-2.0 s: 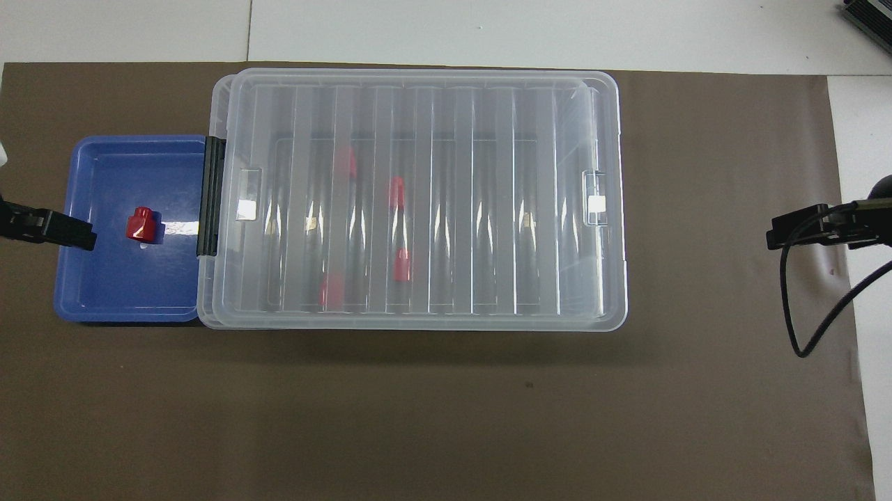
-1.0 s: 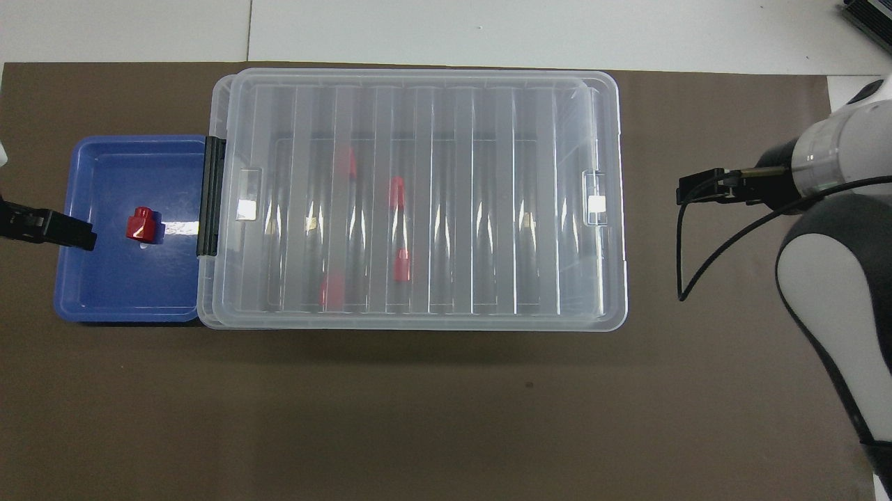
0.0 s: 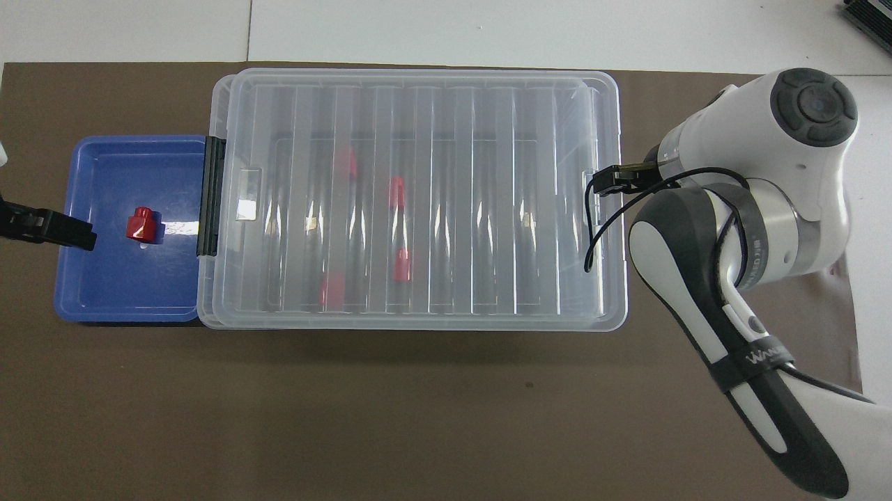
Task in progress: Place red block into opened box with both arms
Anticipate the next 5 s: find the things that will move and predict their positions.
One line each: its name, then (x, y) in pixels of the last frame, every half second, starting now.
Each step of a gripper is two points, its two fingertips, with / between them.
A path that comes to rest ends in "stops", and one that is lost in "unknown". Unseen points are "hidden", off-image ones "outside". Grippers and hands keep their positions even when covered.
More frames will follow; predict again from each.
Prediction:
clear plastic lid: (422, 199) (453, 198) (499, 197) (532, 199) (554, 200) (565, 200) stops
robot's left gripper: (86, 240)/(12, 230) (86, 240)/(12, 230) (87, 237)/(13, 227) (62, 217)/outside (87, 210)/(19, 206) (115, 200)/(56, 197) (132, 206)/(80, 206) (143, 207)/(92, 207) (153, 221)/(103, 221) (154, 218)/(133, 219) (146, 210)/(127, 211)
robot's right gripper: (662, 187)/(605, 189) (696, 180)/(637, 186) (744, 182)/(683, 185) (777, 187)/(713, 191) (807, 193)/(741, 198) (822, 195)/(753, 199) (817, 188)/(748, 186) (839, 236)/(763, 226) (852, 245)/(776, 238) stops

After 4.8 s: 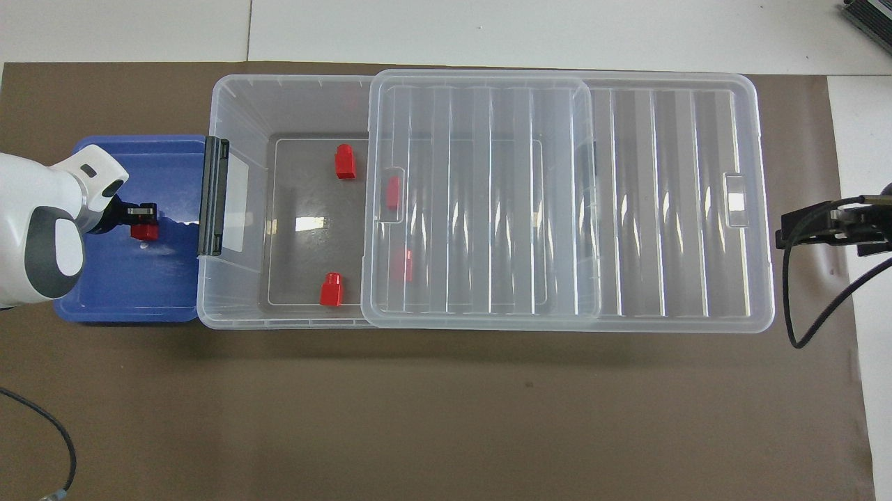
red block: (144, 224) (125, 194) (192, 178) (259, 166) (280, 181) (294, 193) (305, 205) (313, 212) stops
robot's left gripper: (152, 217)/(134, 218) (134, 187)/(114, 189) (185, 156)/(165, 167) (270, 149)/(250, 159) (288, 169)/(269, 176) (298, 177)/(279, 184) (312, 198)/(296, 204) (320, 201)/(300, 207) (330, 201)/(283, 217) (303, 197)/(248, 217) (253, 185)/(190, 210)
robot's right gripper: (858, 247)/(781, 240) (858, 245)/(781, 238) (858, 242)/(781, 235) (858, 240)/(781, 233) (858, 235)/(781, 228) (859, 234)/(783, 227) (859, 234)/(783, 227) (857, 236)/(781, 229) (836, 237)/(788, 234) (821, 229)/(820, 229) (847, 197)/(846, 197)

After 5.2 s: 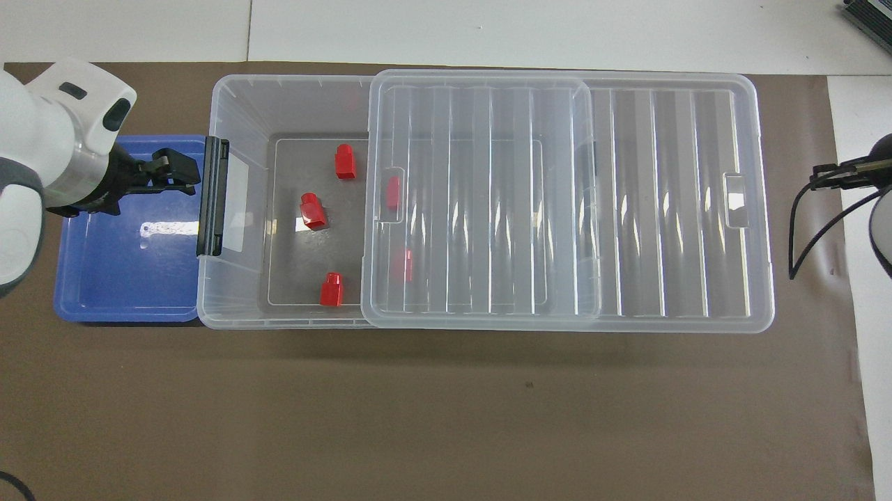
clear plastic lid: (566, 200) (566, 200) (540, 198) (498, 198) (454, 199) (432, 199) (423, 199) stops
robot's left gripper: (188, 186)/(119, 205) (129, 202)/(54, 209) (127, 213)/(51, 214) (129, 216)/(55, 217) (131, 217)/(59, 219) stops
robot's right gripper: (817, 182)/(817, 182) (775, 174)/(775, 174) (740, 164)/(739, 164) (690, 163)/(690, 163) (648, 168)/(648, 168) (628, 172)/(628, 172) (620, 174)/(620, 174) (619, 175)/(619, 175) (618, 176)/(618, 176) (624, 179)/(618, 179) (723, 174)/(669, 178)

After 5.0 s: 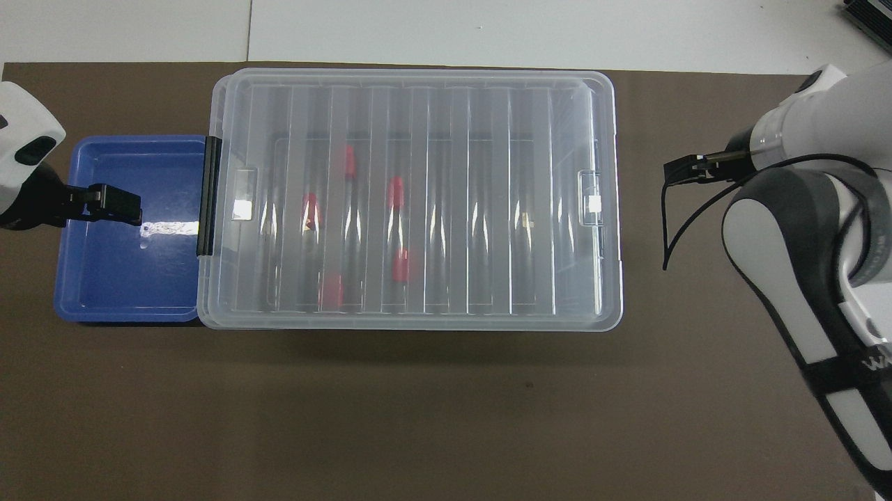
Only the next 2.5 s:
robot's right gripper: (726, 174)/(671, 178) (816, 218)/(745, 216) (849, 243)/(772, 240) (874, 247)/(796, 246) (863, 246)/(786, 245) unknown

